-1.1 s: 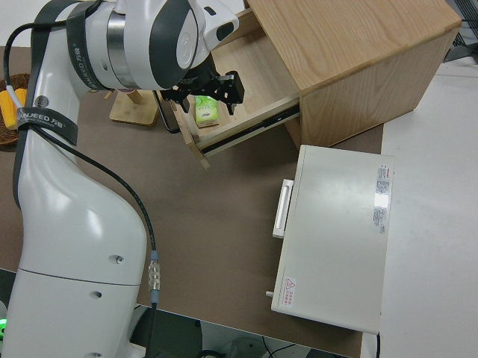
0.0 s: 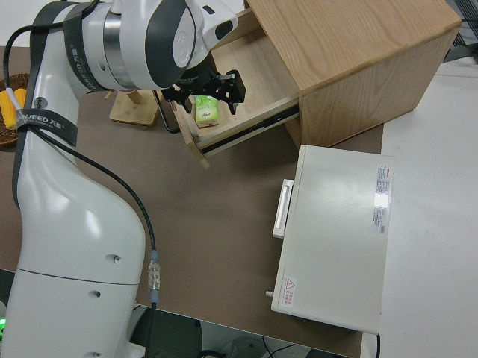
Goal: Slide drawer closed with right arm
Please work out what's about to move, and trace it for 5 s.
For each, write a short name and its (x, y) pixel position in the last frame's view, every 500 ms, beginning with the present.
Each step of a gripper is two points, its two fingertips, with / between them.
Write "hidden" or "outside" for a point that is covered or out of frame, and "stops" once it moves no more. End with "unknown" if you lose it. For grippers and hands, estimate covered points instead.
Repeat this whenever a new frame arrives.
black robot gripper: (188, 113)/(233, 114) (199, 115)/(222, 115) (204, 117)/(209, 117) (172, 119)/(177, 119) (140, 121)/(145, 121) (121, 125)/(125, 124) (115, 132)/(120, 129) (111, 138)/(116, 134) (125, 132)/(129, 129) (140, 127)/(143, 124) (159, 121)/(162, 118)

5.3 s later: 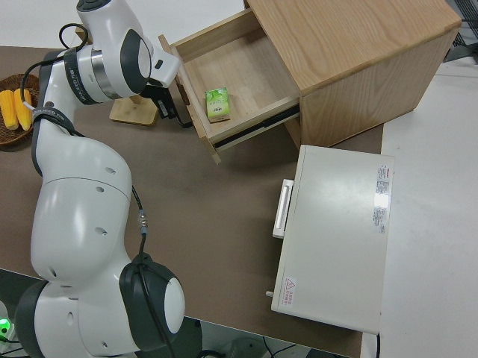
wooden drawer with black handle: (234, 80) (248, 73) (263, 67) (280, 60) (292, 54) (299, 51) (306, 48) stops
small green carton: (218, 104) (234, 97) (250, 89) (268, 81) hidden hidden hidden hidden hidden hidden hidden
black robot gripper: (171, 118)/(174, 115) (188, 114)/(191, 111) (205, 111)/(209, 108) (224, 103)/(228, 100) (237, 97)/(241, 94) (243, 95)/(247, 92) (249, 94)/(254, 90) (232, 97)/(237, 93) (200, 102)/(204, 99) (175, 109)/(179, 107) (177, 119)/(181, 119)

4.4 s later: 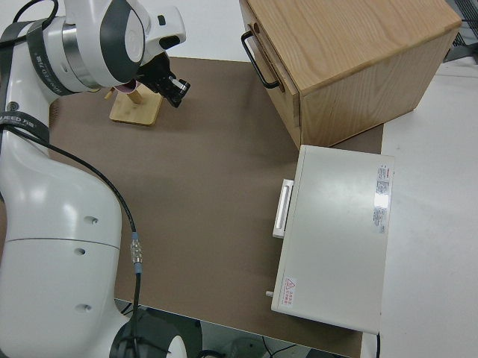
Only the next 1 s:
black robot gripper: (175, 107)/(178, 104) (177, 117)/(180, 117) (176, 121)/(198, 121)

